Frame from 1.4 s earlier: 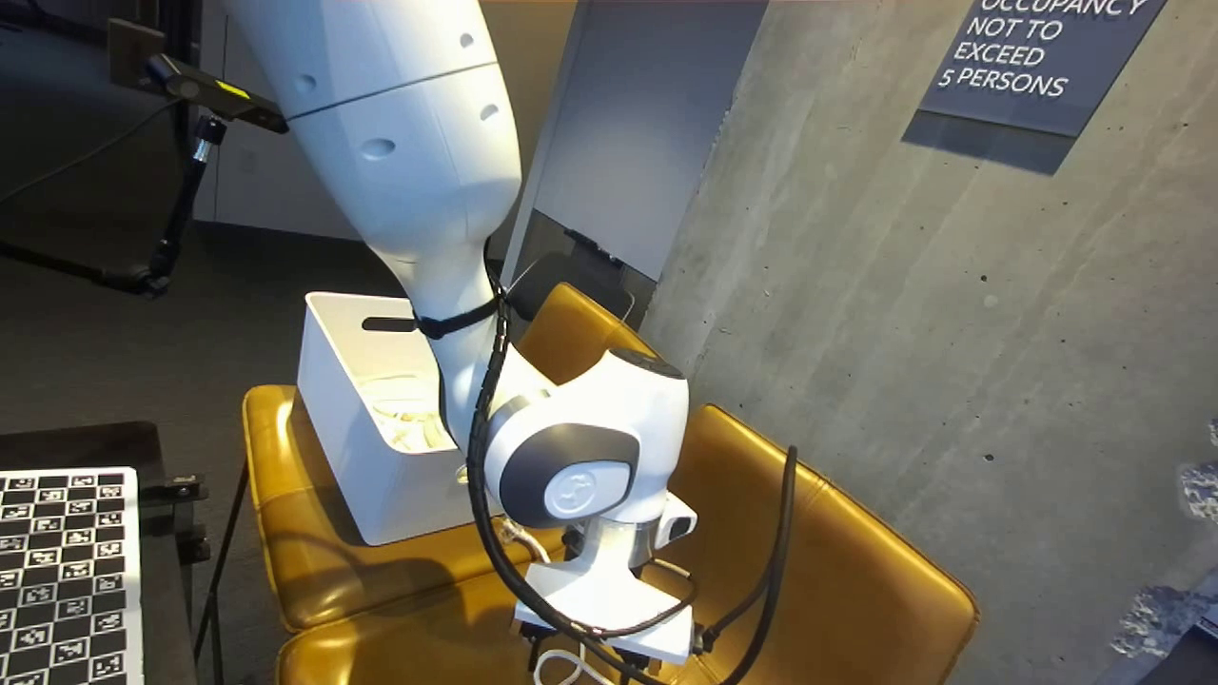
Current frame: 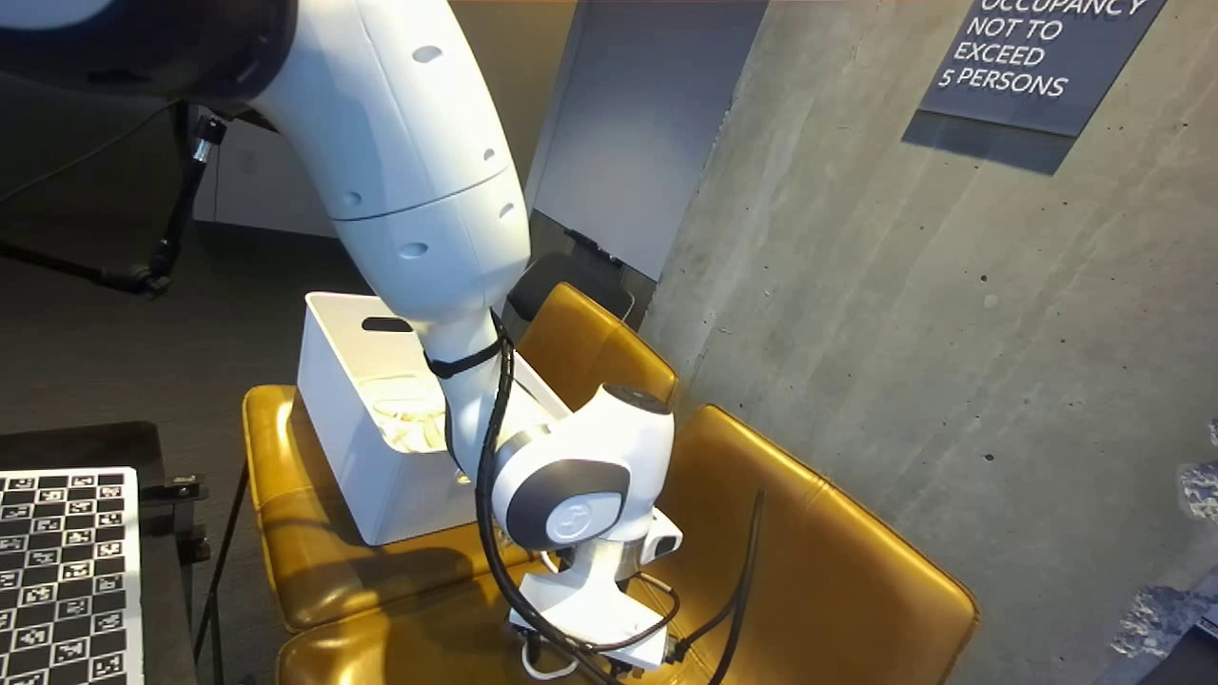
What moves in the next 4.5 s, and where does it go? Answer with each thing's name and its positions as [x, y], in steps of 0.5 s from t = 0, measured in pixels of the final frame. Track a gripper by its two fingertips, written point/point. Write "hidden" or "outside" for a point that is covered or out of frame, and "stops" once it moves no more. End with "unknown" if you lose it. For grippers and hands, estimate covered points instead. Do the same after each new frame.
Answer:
white rope: [560, 620] [561, 625] hidden hidden hidden [554, 316] [499, 291] [460, 338] [437, 414] [434, 419]
gripper: outside/[535, 664] outside/[540, 679] outside outside/[582, 683] [628, 518]/[621, 517] [593, 314]/[587, 314] [503, 237]/[498, 237] [482, 276]/[465, 275] [482, 296]/[428, 289] [465, 292]/[398, 279]

